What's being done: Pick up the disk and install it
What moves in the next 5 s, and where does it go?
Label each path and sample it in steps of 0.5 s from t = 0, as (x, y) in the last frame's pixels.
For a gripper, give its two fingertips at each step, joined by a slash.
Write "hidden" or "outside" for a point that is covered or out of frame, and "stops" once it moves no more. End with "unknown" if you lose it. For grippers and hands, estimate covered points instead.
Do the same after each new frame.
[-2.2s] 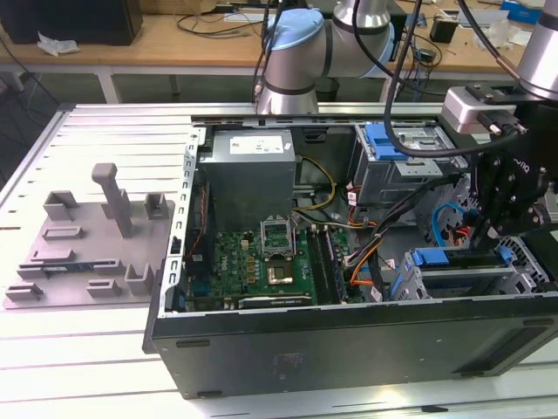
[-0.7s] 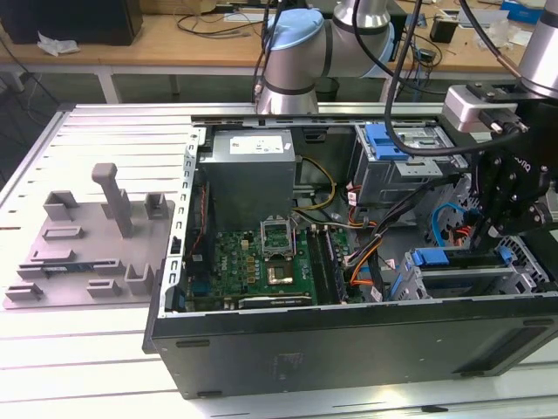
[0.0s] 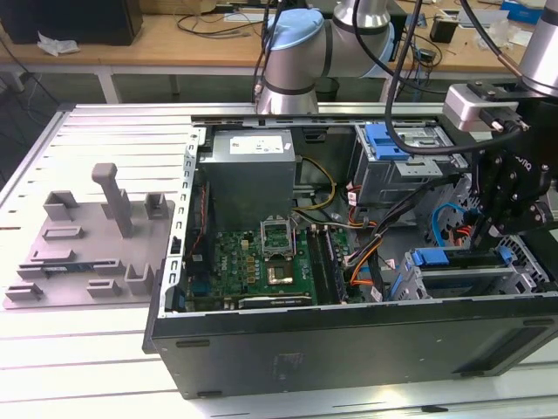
gripper: (480, 240)/(483, 244) (481, 241)/(483, 245) (481, 241)/(484, 245) (481, 242)/(483, 246) (480, 242)/(483, 247) (479, 244)/(482, 248) (479, 245)/(481, 249) (478, 245)/(481, 250) (479, 226)/(495, 250) (490, 212)/(503, 225) (493, 212)/(502, 221)

